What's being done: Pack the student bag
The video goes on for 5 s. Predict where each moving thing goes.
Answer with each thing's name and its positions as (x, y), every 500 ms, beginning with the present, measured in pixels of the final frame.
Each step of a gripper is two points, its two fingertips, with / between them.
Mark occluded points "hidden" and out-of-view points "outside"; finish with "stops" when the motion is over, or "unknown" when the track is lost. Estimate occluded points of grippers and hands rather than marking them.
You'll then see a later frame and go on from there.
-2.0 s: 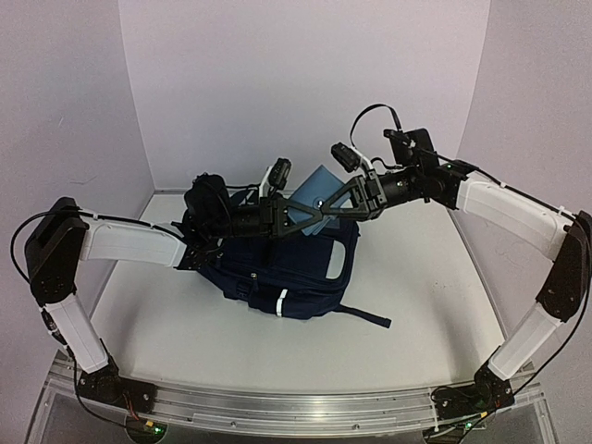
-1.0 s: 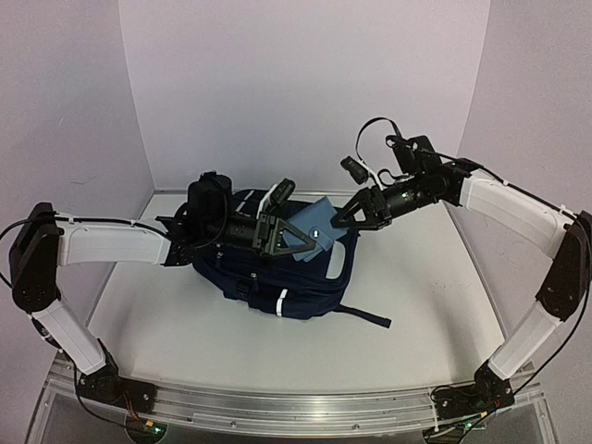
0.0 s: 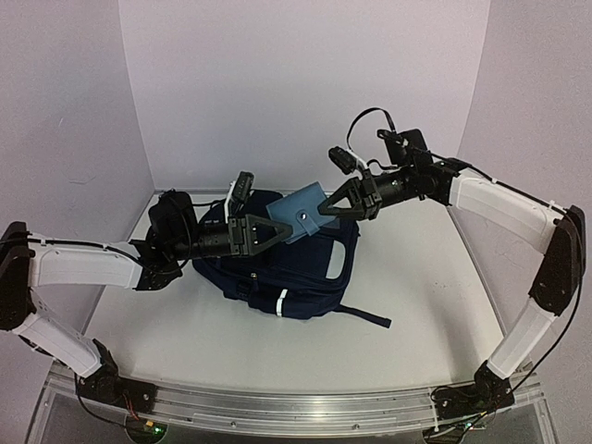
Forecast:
blue wallet with snap: (301, 213) (291, 213) (270, 221) (251, 234) (259, 233) (267, 232) (275, 234) (286, 239) (287, 239) hidden hidden
robot's left gripper: (288, 232)/(291, 230) (290, 224)/(290, 223) (267, 230)/(269, 230) (249, 244)/(251, 243) (254, 243)/(257, 243) (270, 240)/(272, 239) (281, 243)/(285, 240) (261, 240)/(272, 236) (270, 240)/(270, 240) (273, 237)/(274, 237) (282, 238)/(285, 238)
robot's right gripper: (320, 212)/(320, 212) (318, 215)/(319, 222) (328, 258)/(342, 257) (326, 262)/(340, 259) (329, 247)/(344, 242) (328, 252)/(342, 247) (327, 253)/(341, 248) (327, 253)/(340, 248) (328, 250)/(344, 246) (349, 246)/(365, 249) (335, 248)/(347, 254)

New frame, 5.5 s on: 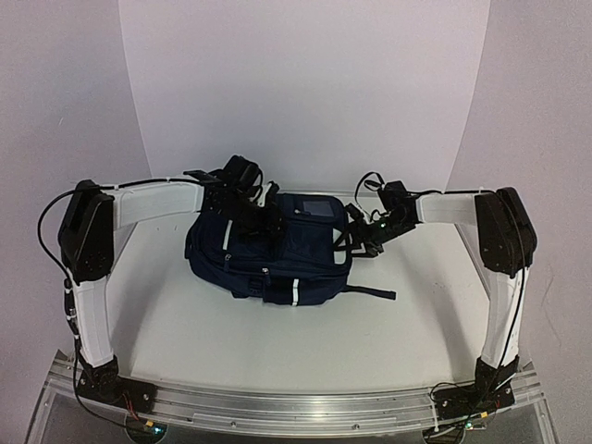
navy backpack: (271, 247) (271, 247) (270, 247) (269, 247) (267, 248) (266, 248) (266, 248) (269, 247) (277, 246) (286, 250) (294, 254)
robot's left gripper: (275, 237)/(289, 234) (233, 213)/(253, 210) (248, 235)/(260, 234) (265, 228)/(266, 228) (282, 237)/(283, 236) (293, 245)/(306, 242) (235, 206)/(259, 197) (204, 215)/(223, 206) (243, 251)/(261, 251) (220, 224)/(244, 214) (242, 249)/(259, 242)
robot's right gripper: (333, 249)/(344, 255) (332, 247)/(345, 254) (334, 237)/(350, 242) (332, 235)/(346, 241) (326, 238)/(340, 244) (326, 238)/(340, 244) (329, 253)/(346, 254) (333, 275)/(350, 274) (350, 234)/(368, 236) (363, 196)/(385, 198) (342, 258)/(360, 261)

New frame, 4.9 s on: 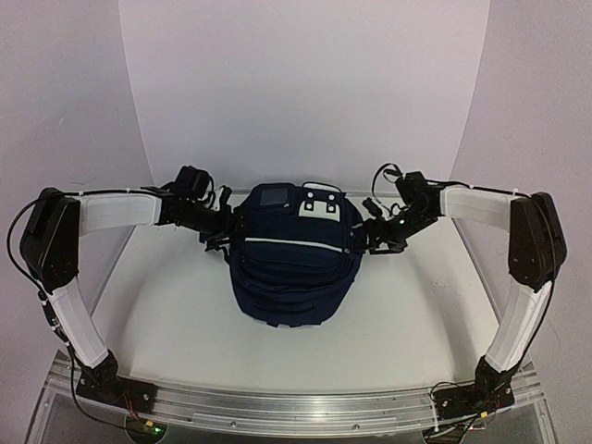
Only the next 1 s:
navy backpack: (294, 253) (292, 260) (293, 265)
robot's left gripper: (236, 240)/(255, 231) (246, 261)/(260, 255) (208, 237)/(233, 221)
robot's right gripper: (352, 248)/(370, 252) (338, 281)/(356, 279) (363, 233)/(385, 229)

